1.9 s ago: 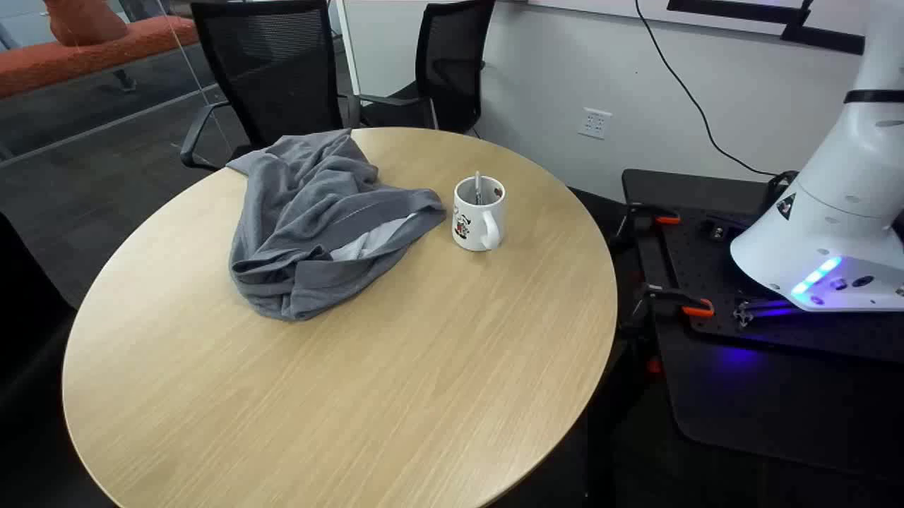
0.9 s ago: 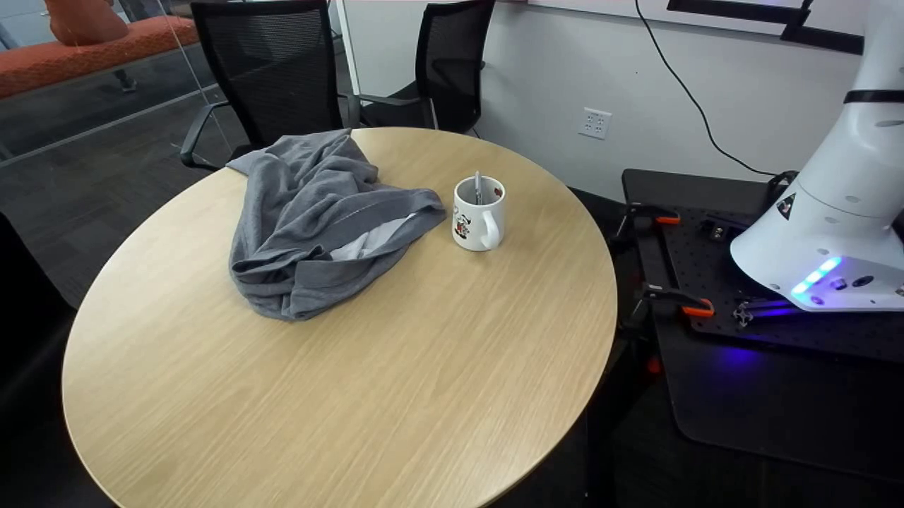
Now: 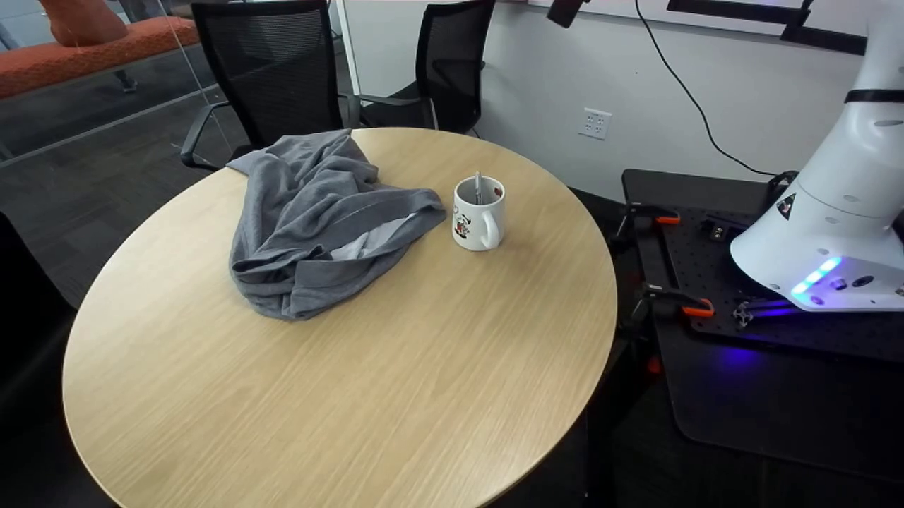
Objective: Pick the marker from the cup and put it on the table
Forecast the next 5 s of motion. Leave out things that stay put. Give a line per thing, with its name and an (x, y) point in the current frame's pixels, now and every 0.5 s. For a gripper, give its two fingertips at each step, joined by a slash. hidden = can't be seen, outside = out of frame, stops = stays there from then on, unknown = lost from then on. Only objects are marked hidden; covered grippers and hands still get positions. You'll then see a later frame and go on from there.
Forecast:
gripper: outside/(557, 18) (550, 34)/(501, 64) (537, 64)/(480, 90) (540, 59)/(480, 80) (539, 98)/(475, 107) (528, 127)/(467, 132) (524, 151)/(467, 154) (508, 154)/(454, 156) (508, 164)/(457, 168) (506, 172)/(456, 177) (507, 174)/(457, 179)

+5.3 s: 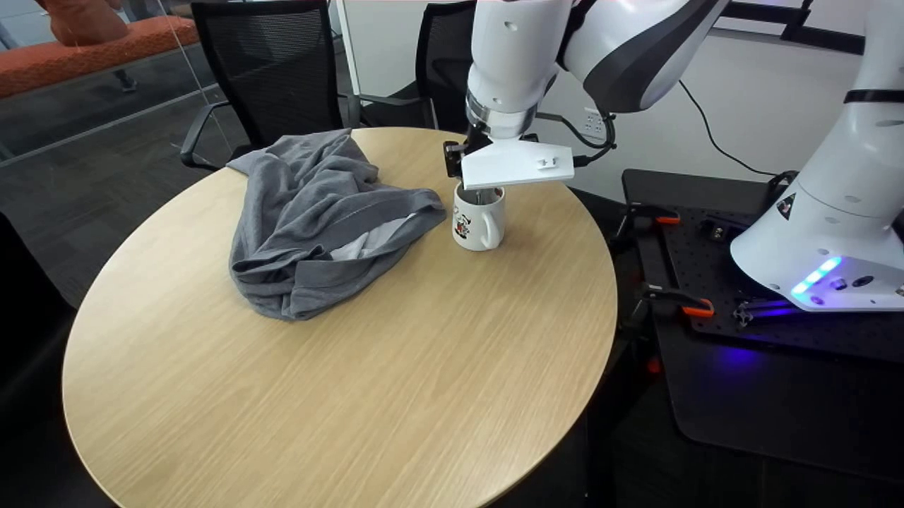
marker with green cap: (479, 205) (479, 205) (479, 205) (478, 205) (477, 206) (475, 206) (468, 193) (459, 183) (450, 213) (442, 242) (444, 281)
gripper: (503, 179)/(464, 183) (494, 180)/(465, 183) (493, 183)/(468, 186) (492, 186)/(469, 188) (486, 190)/(468, 191) (476, 192)/(470, 192) (471, 174)/(464, 175) (463, 132)/(455, 131) (443, 134)/(435, 134) (424, 182)/(417, 185) (421, 259)/(416, 266)

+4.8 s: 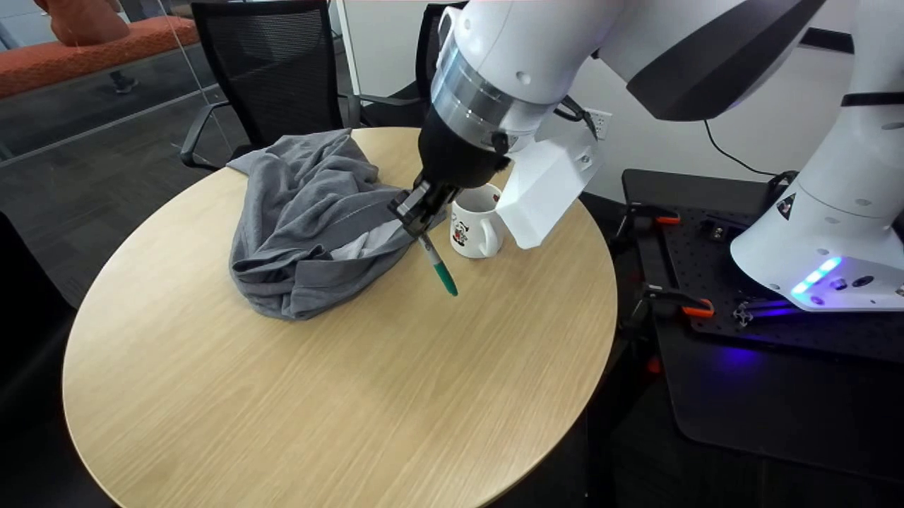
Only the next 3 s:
marker with green cap: (436, 260) (454, 313) (465, 329) (474, 336) (470, 349) (466, 357) (466, 357)
gripper: (417, 226)/(411, 232) (427, 294)/(423, 301) (438, 302)/(435, 310) (451, 320)/(448, 327) (454, 306)/(443, 335) (445, 266)/(423, 316) (453, 235)/(429, 284)

